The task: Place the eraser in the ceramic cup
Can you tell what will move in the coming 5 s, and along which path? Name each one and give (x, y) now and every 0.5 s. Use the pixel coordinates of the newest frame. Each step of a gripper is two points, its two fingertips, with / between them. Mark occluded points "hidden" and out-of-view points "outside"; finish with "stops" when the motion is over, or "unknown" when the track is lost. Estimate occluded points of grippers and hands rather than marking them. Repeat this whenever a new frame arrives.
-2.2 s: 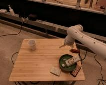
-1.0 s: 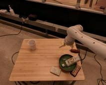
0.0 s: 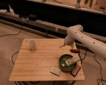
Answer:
robot's right gripper: (71, 49)/(61, 49) (73, 50)/(62, 49) (85, 55)/(73, 51) (91, 59)/(79, 52) (91, 63)/(79, 56) (95, 68)/(82, 61) (95, 71)/(82, 65) (94, 72)/(81, 66) (94, 72)/(81, 66) (94, 74)/(81, 67) (94, 75)/(81, 68)

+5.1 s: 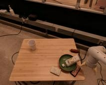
black eraser with orange label: (76, 71) (76, 71) (76, 71) (76, 71) (76, 71) (76, 71) (78, 72) (79, 70) (79, 62) (73, 57) (70, 53)
green bowl: (68, 63) (68, 63) (68, 63) (67, 63) (66, 62) (65, 62) stops
white drink carton: (72, 61) (72, 61) (72, 61) (71, 61) (69, 60) stops
robot's right gripper: (94, 75)/(81, 68) (93, 74)/(81, 68) (90, 73)/(78, 67) (88, 73)/(76, 67) (87, 72)/(75, 66) (83, 71)/(75, 68) (80, 71)/(77, 69) (84, 69)/(81, 67) (82, 60)/(79, 58) (74, 53)/(71, 51) (73, 52)/(70, 51)

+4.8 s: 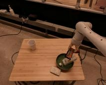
black eraser with orange label: (70, 53) (70, 53) (68, 50) (57, 42) (54, 40) (52, 40) (47, 40) (43, 40) (41, 40) (37, 40) (35, 40)
robot's right gripper: (73, 52)/(70, 51) (73, 52)/(70, 51) (70, 49)/(67, 48) (60, 40)/(57, 40) (55, 38)/(52, 38) (56, 39)/(53, 38) (49, 38)/(47, 38) (47, 38)/(44, 38) (45, 39)/(42, 38) (41, 39)/(39, 38) (39, 38)/(36, 37)

